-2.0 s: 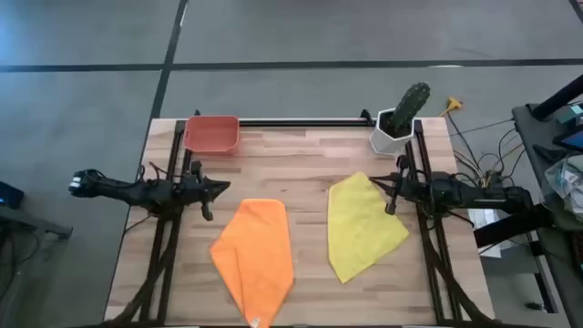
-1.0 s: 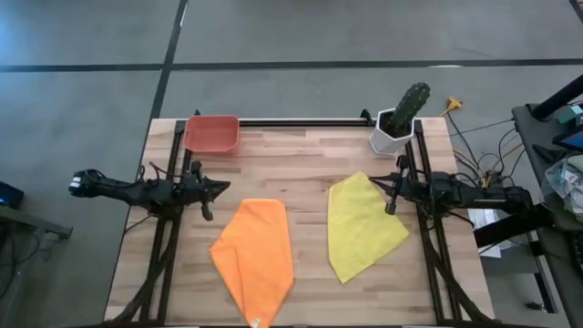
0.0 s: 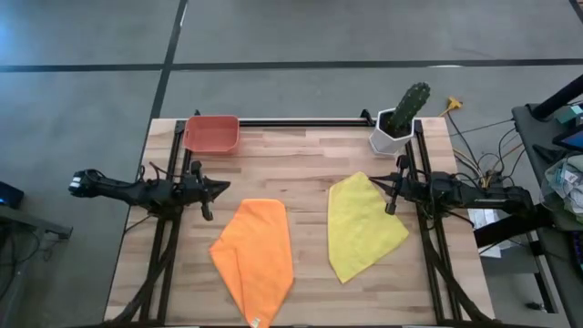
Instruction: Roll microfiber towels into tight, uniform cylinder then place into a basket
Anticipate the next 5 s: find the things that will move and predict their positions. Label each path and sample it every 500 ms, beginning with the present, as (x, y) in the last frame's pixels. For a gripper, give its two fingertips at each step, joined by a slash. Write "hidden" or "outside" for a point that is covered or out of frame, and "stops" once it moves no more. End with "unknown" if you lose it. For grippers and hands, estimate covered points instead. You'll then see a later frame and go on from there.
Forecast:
robot's left gripper: (232, 185)/(232, 185) (232, 185)/(232, 185) (232, 182)/(232, 182) (221, 165)/(221, 165) (230, 150)/(230, 150) (225, 129)/(225, 129) (218, 135)/(218, 135) (216, 183)/(216, 183) (218, 224)/(215, 231) (219, 237)/(216, 245) (225, 240)/(223, 247)
robot's right gripper: (368, 178)/(368, 178) (368, 178)/(368, 178) (371, 168)/(371, 168) (372, 167)/(372, 167) (389, 151)/(390, 151) (392, 140)/(392, 140) (346, 135)/(346, 135) (317, 125)/(317, 125) (279, 172)/(279, 172) (310, 196)/(310, 196) (322, 201)/(322, 201)

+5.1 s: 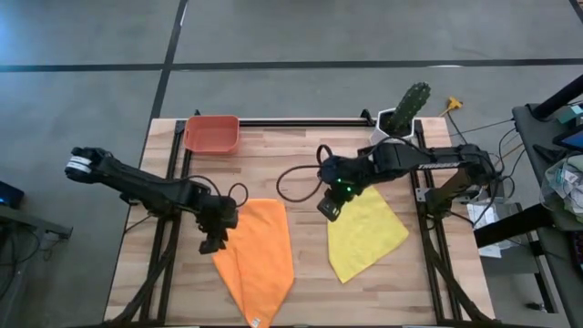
robot's left gripper: (227, 241)/(225, 248) (235, 247)/(233, 254) (239, 247)/(235, 254) (237, 248)/(233, 255) (237, 249)/(232, 256) (235, 243)/(231, 251) (228, 242)/(225, 249) (228, 246)/(224, 253) (232, 241)/(229, 249) (232, 247)/(228, 254) (228, 254)/(224, 260)
robot's right gripper: (323, 203)/(323, 203) (330, 212)/(333, 206) (333, 223)/(338, 216) (335, 228)/(340, 221) stops

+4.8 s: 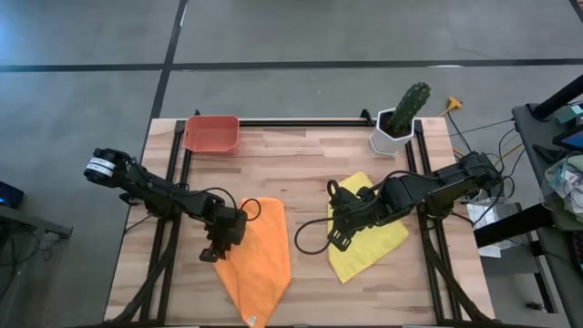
orange microfiber towel: (255, 257) (255, 257) (255, 257) (255, 257) (255, 257) (255, 257) (256, 257) (257, 256) (263, 247) (269, 221) (268, 171)
robot's left gripper: (229, 252)/(225, 259) (229, 255)/(225, 261) (230, 252)/(225, 259) (231, 249)/(226, 256) (232, 246)/(228, 253) (231, 247)/(227, 253) (228, 252)/(228, 252) (230, 250)/(230, 250) (240, 222)/(240, 222) (256, 180)/(256, 180) (263, 132)/(263, 132)
robot's right gripper: (335, 227)/(339, 221) (335, 227)/(339, 221) (335, 227)/(339, 221) (335, 227)/(339, 222) (335, 227)/(339, 222) (335, 227)/(339, 222) (335, 227)/(339, 221) (333, 219)/(338, 214) (312, 197)/(318, 192) (286, 186)/(297, 172) (284, 173)/(295, 157)

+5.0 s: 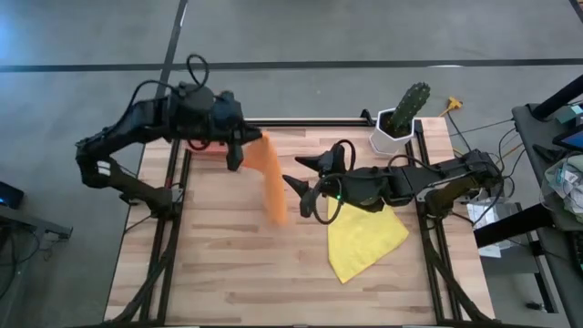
orange microfiber towel: (268, 171) (263, 170) (261, 169) (262, 171) (257, 173) (255, 176) (253, 176) (250, 177) (251, 179) (249, 175) (257, 155)
robot's left gripper: (263, 132)/(263, 132) (248, 138)/(248, 138) (251, 144)/(251, 144) (252, 146)/(252, 146) (241, 142)/(241, 142) (242, 144)/(242, 144) (241, 144)/(241, 144) (237, 148)/(237, 148) (240, 148)/(240, 148) (236, 139)/(236, 139) (239, 102)/(239, 102)
robot's right gripper: (284, 173)/(295, 157) (275, 165)/(286, 150) (260, 168)/(273, 156) (243, 154)/(257, 144) (248, 150)/(261, 141) (246, 147)/(259, 139) (253, 147)/(266, 138) (255, 146)/(268, 138) (246, 159)/(258, 148) (252, 177)/(262, 165) (253, 185)/(261, 171)

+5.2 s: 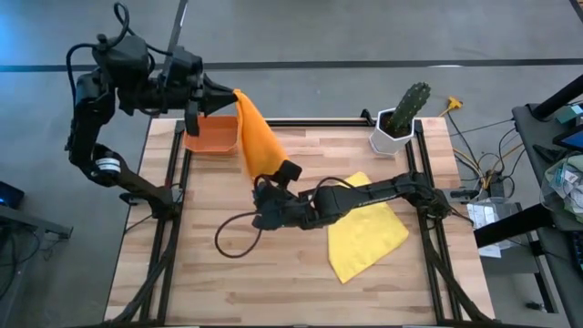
orange microfiber towel: (261, 146) (260, 140) (259, 142) (258, 137) (251, 144) (249, 143) (255, 131) (254, 167) (249, 176) (254, 170) (266, 165)
robot's left gripper: (239, 94)/(239, 94) (237, 91)/(237, 91) (229, 91)/(229, 91) (217, 102)/(217, 102) (207, 113)/(207, 113) (199, 101)/(199, 101) (219, 93)/(219, 93) (235, 117)/(235, 117) (249, 145)/(249, 145) (258, 127)/(258, 127) (261, 124)/(261, 124)
robot's right gripper: (254, 187)/(262, 173) (268, 161)/(279, 150) (279, 140)/(293, 131) (300, 115)/(318, 106) (303, 97)/(318, 86) (280, 116)/(290, 104) (285, 115)/(297, 103) (285, 141)/(296, 130) (285, 160)/(293, 147) (260, 147)/(269, 134) (265, 131)/(275, 119)

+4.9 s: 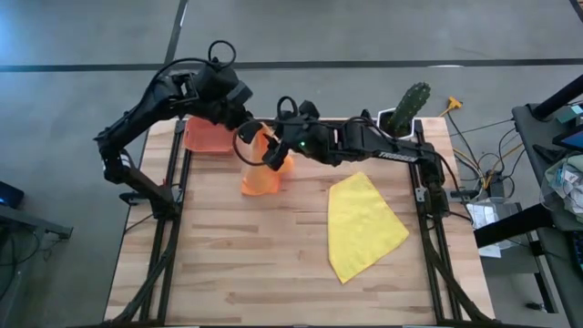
orange microfiber towel: (264, 165) (275, 159) (287, 152) (279, 159) (262, 176) (253, 195) (251, 199) stops
robot's left gripper: (260, 126)/(260, 126) (267, 125)/(267, 125) (257, 129)/(257, 129) (251, 136)/(251, 136) (245, 154)/(245, 154) (239, 170)/(239, 170) (232, 183)/(232, 183) (230, 176)/(230, 176) (235, 173)/(235, 173) stops
robot's right gripper: (265, 134)/(275, 121) (269, 120)/(281, 109) (280, 121)/(293, 111) (286, 136)/(296, 123) (286, 145)/(293, 131) (272, 180)/(274, 168) (264, 187)/(269, 177) (279, 198)/(290, 196) (275, 209)/(286, 212) (265, 212)/(276, 216) (269, 208)/(277, 211)

